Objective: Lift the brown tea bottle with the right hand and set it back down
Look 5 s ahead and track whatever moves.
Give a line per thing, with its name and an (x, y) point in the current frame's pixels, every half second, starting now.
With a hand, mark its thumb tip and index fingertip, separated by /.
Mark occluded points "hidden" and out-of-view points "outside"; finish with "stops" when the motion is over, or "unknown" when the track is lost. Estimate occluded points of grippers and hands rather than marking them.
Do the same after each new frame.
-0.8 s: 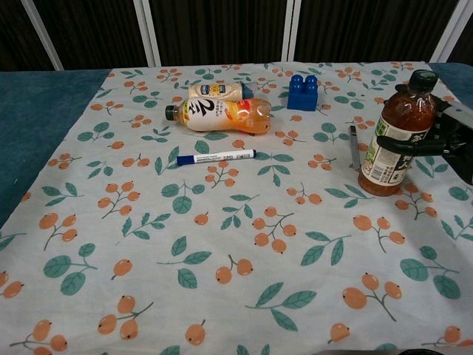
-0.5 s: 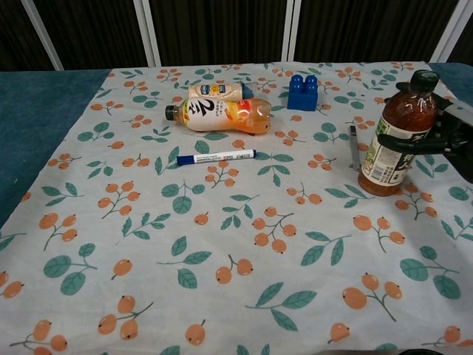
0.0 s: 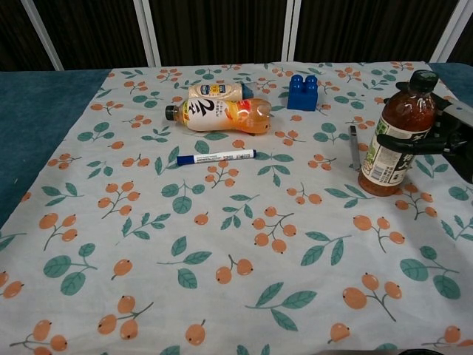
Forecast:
brown tea bottle: (398, 135) (400, 135) (400, 136) (406, 59) hidden (440, 15) (452, 41) (452, 57) (410, 3) hidden (445, 35)
right robot hand: (378, 138)/(397, 86) (379, 142)/(392, 95) (380, 135)/(394, 97) outside outside outside (448, 91)/(444, 26) (434, 92)/(435, 24) outside outside (446, 8)/(452, 0)

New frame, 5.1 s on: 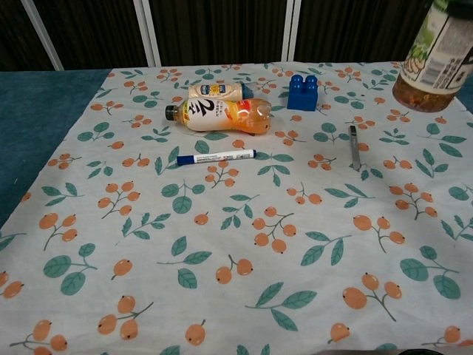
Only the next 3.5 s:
brown tea bottle: (445, 35) (433, 79) (413, 105) (398, 124) (390, 132) (401, 135) stops
right robot hand: (446, 8)/(452, 0) (406, 92)/(420, 49) (389, 111)/(401, 71) (376, 129)/(387, 87) (369, 138)/(365, 89) (389, 119)/(395, 56) outside outside

